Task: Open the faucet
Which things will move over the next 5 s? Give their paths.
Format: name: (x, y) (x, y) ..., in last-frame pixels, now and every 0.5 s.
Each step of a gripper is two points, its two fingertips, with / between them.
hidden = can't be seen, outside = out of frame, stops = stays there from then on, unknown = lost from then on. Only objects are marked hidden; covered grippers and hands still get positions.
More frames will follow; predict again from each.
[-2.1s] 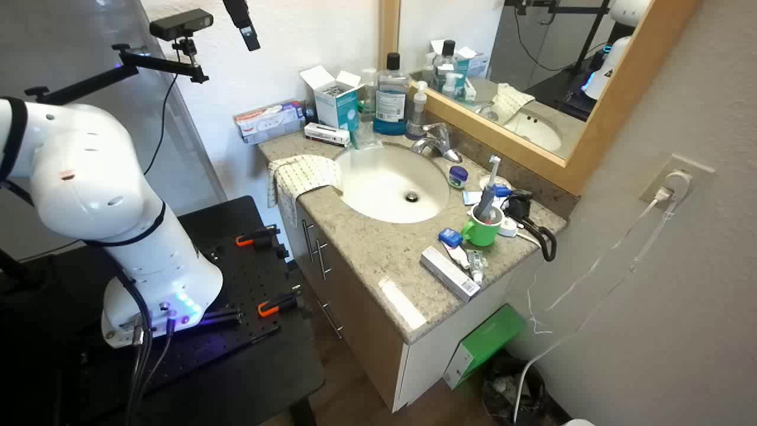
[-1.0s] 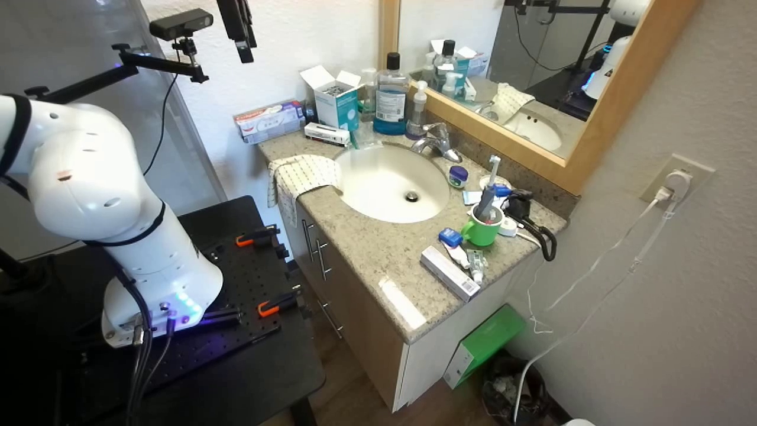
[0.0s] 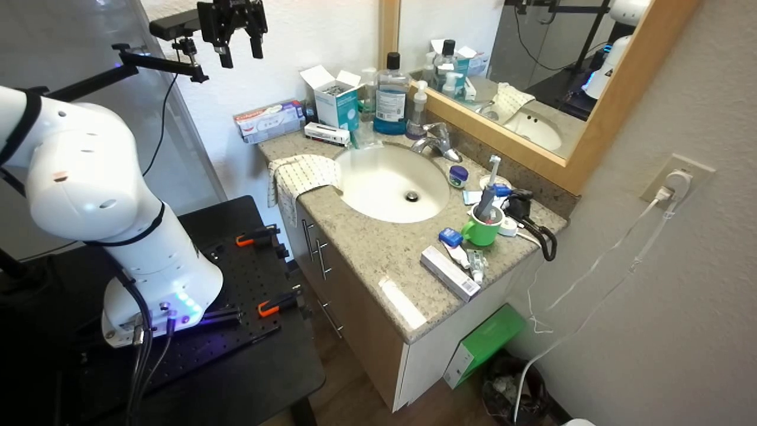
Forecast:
gripper: (232, 68)/(258, 58) (232, 71)/(260, 62) (253, 86)/(283, 76) (275, 105)/(301, 96) (278, 108)/(303, 100) (283, 108)/(307, 99) (306, 116)/(327, 105) (333, 124)/(350, 112) (354, 128)/(368, 117) (353, 128)/(367, 117) (368, 128)/(378, 116)

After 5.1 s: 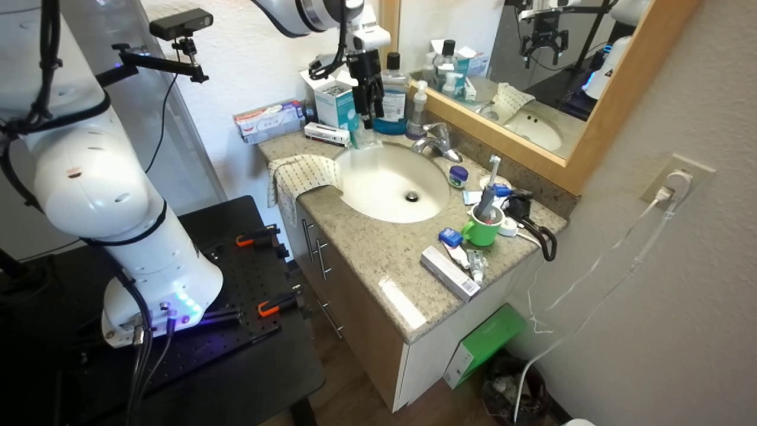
gripper: (371, 128)/(380, 117) (389, 133)/(393, 125) (388, 133)/(388, 131) (389, 134)/(389, 134) (401, 144)/(401, 144) (403, 133)/(403, 133) (409, 132)/(409, 132) stops

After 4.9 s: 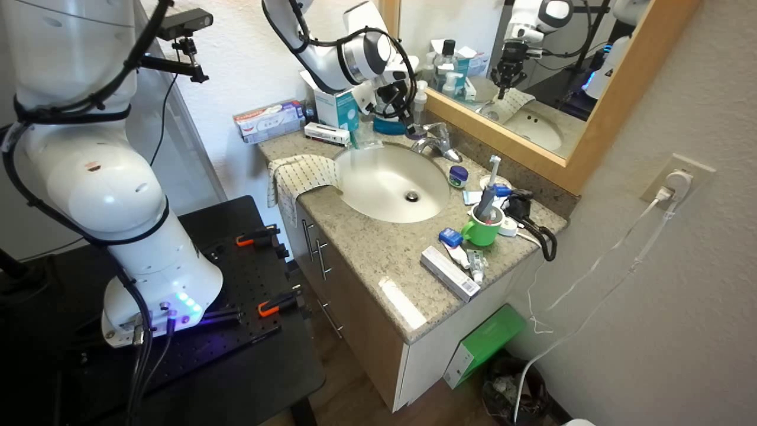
gripper: (412, 132)/(412, 132) (413, 131)/(412, 131) (415, 128)/(414, 128) (416, 129)/(416, 129) (420, 130)/(420, 130) (421, 130)/(421, 130) (422, 130)/(421, 130) (422, 130)/(421, 129) (422, 128)/(422, 128) (428, 118)/(428, 118) (434, 106)/(434, 106)

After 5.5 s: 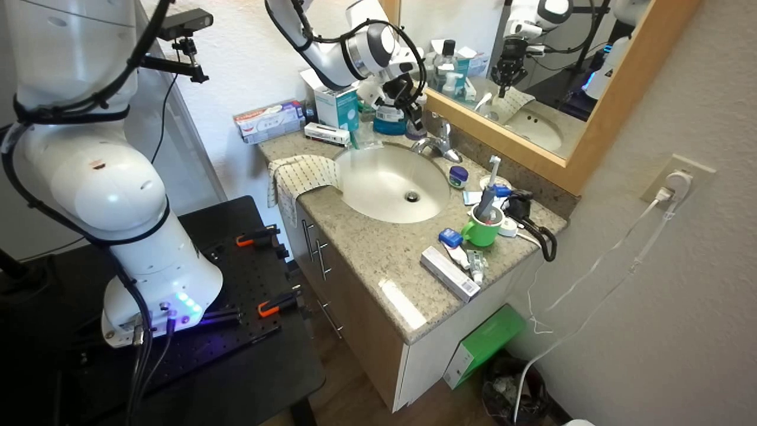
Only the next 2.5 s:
gripper: (420, 127)/(420, 127) (399, 131)/(399, 131) (391, 128)/(387, 125) stops

